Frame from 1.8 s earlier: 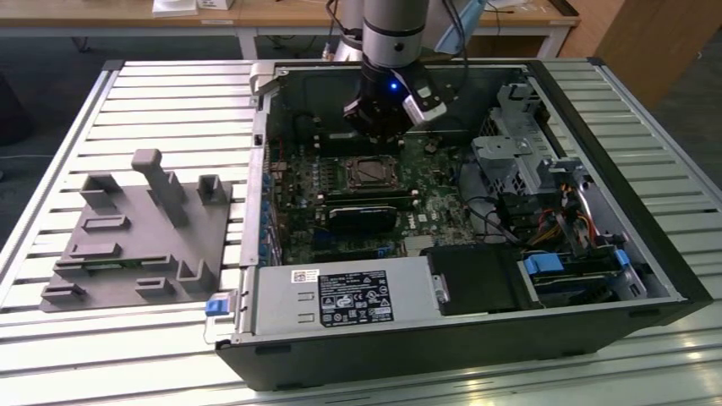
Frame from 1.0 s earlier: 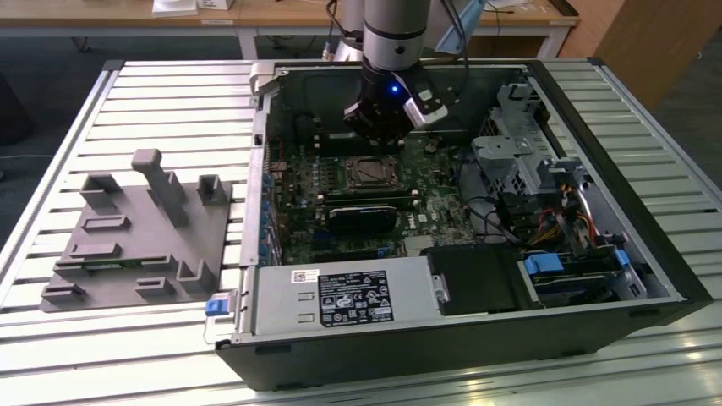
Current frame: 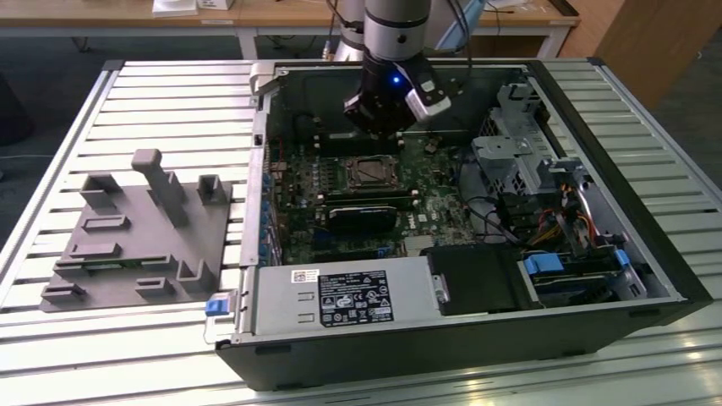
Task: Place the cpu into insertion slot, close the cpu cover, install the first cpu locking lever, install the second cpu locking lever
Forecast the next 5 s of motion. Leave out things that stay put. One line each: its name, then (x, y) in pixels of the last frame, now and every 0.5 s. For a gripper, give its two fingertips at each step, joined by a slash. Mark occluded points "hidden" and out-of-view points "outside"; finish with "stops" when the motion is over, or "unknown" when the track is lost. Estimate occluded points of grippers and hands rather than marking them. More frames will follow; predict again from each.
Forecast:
gripper: (380, 154)/(380, 154) (381, 147)/(381, 147) (381, 149)/(381, 149) (382, 154)/(381, 154) (381, 151)/(381, 151) (382, 155)/(381, 155) (382, 158)/(381, 158) (381, 165)/(381, 165) (382, 170)/(382, 170) (383, 175)/(382, 175) (383, 179)/(383, 179)

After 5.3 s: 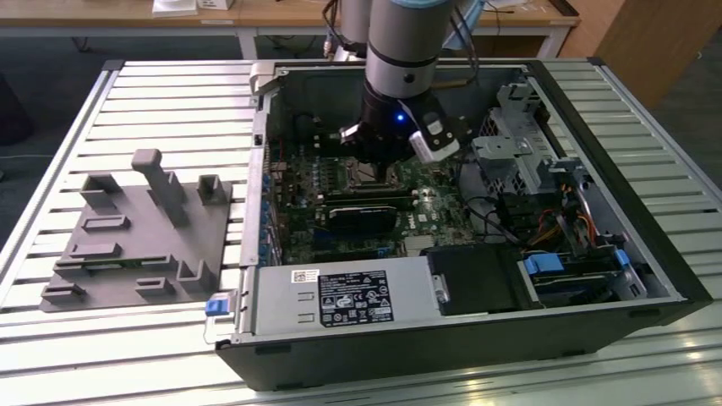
gripper: (379, 181)/(379, 181) (369, 183)/(369, 183) (366, 185)/(365, 185) (363, 188)/(363, 188) (360, 189)/(360, 190) (360, 192)/(359, 192) (359, 192)/(359, 192) (357, 193)/(357, 193) (353, 194)/(353, 194) stops

